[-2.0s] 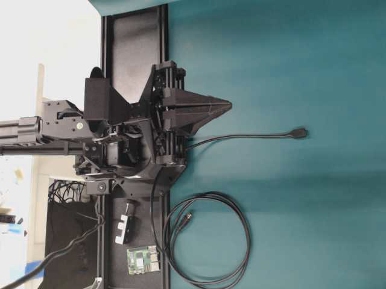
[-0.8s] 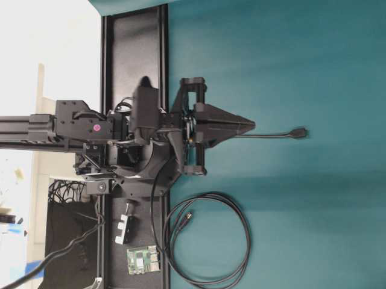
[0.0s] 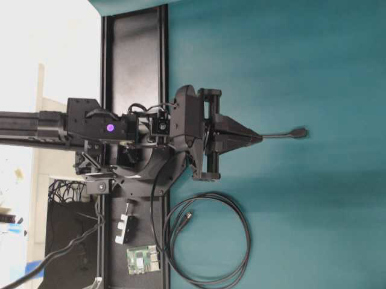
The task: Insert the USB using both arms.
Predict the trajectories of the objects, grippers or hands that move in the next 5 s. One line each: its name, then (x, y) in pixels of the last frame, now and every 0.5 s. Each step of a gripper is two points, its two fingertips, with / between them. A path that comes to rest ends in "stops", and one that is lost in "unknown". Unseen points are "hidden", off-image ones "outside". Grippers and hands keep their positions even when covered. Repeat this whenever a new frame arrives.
left gripper: (262, 137)/(262, 140) (264, 130)/(264, 152) (274, 134)/(274, 155) (276, 130)/(277, 151) (278, 125)/(279, 148) (280, 121)/(281, 145) (279, 121)/(281, 147) (287, 120)/(288, 145) (295, 120)/(296, 145) (297, 122)/(299, 145) (299, 125)/(300, 142)

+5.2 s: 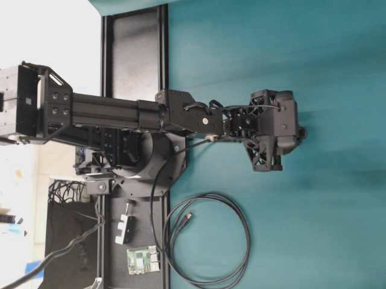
black coiled USB extension cable: (208, 211) (208, 211) (207, 212) (204, 215) (202, 219) (201, 222) (209, 220) (219, 215) (222, 213) (224, 211) (226, 210)
left gripper: (299, 126)/(300, 141) (300, 128)/(300, 139) (297, 128)/(297, 136) (289, 128)/(288, 136) (281, 137)/(280, 145) (277, 152)/(274, 158) (309, 153)/(305, 158) (342, 141)/(338, 146) (355, 132)/(349, 136) (363, 125)/(358, 130) (371, 121)/(366, 126)

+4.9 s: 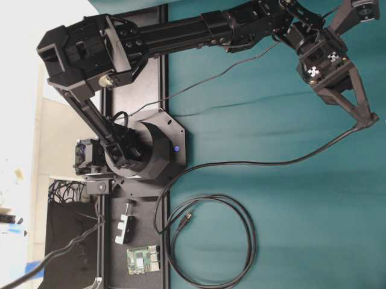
black coiled USB extension cable: (226, 210) (228, 210) (228, 211) (228, 210) (229, 210) (230, 210) (231, 210) (231, 209) (231, 208) (231, 201) (232, 201)
black male USB plug: hidden (384, 122) (384, 124) (384, 124) hidden hidden hidden hidden hidden (382, 100) (383, 111)
left gripper: (370, 120)/(365, 125) (376, 127)/(370, 132) (376, 129)/(371, 134) (378, 128)/(373, 133) (382, 125)/(377, 130) (385, 122)/(381, 127) (385, 120)/(382, 126) (385, 118)/(384, 124) (385, 117)/(385, 122) (376, 106)/(373, 111) (373, 110)/(372, 119)

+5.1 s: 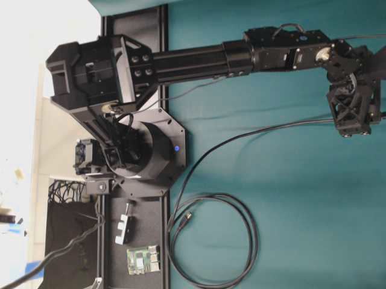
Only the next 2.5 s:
black male USB plug: (383, 115) (383, 120) (383, 123) stops
left gripper: (373, 113)/(373, 122) (376, 108)/(377, 124) (380, 100)/(382, 127) (373, 95)/(376, 123) (325, 75)/(328, 106) (237, 75)/(240, 105)

